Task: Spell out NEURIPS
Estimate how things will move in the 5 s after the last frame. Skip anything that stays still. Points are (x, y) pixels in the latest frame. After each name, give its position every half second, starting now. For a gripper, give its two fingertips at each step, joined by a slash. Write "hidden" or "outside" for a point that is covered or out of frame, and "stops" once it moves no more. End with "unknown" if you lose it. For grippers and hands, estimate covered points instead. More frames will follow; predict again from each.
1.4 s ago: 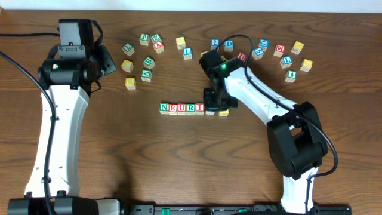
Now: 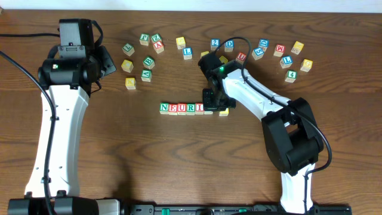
yellow S block: (224, 110) (224, 110) (224, 110) (223, 110) (218, 110) stops
robot's left gripper: (92, 62)/(107, 56) (92, 62)/(107, 56) (92, 62)/(107, 56) (92, 62)/(107, 56) (92, 62)/(107, 56) (92, 62)/(107, 56) (91, 62)/(107, 56) (79, 61)/(111, 53) (73, 58)/(108, 50) stops
robot's right gripper: (215, 109)/(215, 109) (215, 108)/(215, 108) (236, 102)/(236, 102) (230, 113)/(230, 113) (225, 109)/(225, 109) (222, 109)/(222, 109) (229, 106)/(230, 106) (234, 78)/(247, 78) (260, 62)/(298, 62) (293, 75)/(339, 76) (293, 66)/(337, 70)

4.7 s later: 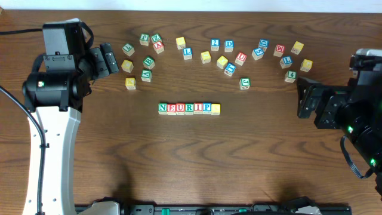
robot's left gripper: (73, 58)/(108, 50) (73, 58)/(108, 50) (73, 58)/(108, 50) (73, 58)/(108, 50) (73, 58)/(108, 50) (73, 58)/(108, 50) (68, 57)/(104, 49) (72, 89)/(111, 90) (84, 123)/(119, 123) stops
robot's right gripper: (298, 79)/(344, 80) (285, 68)/(325, 69) (278, 109)/(311, 108) (271, 121)/(302, 120) stops

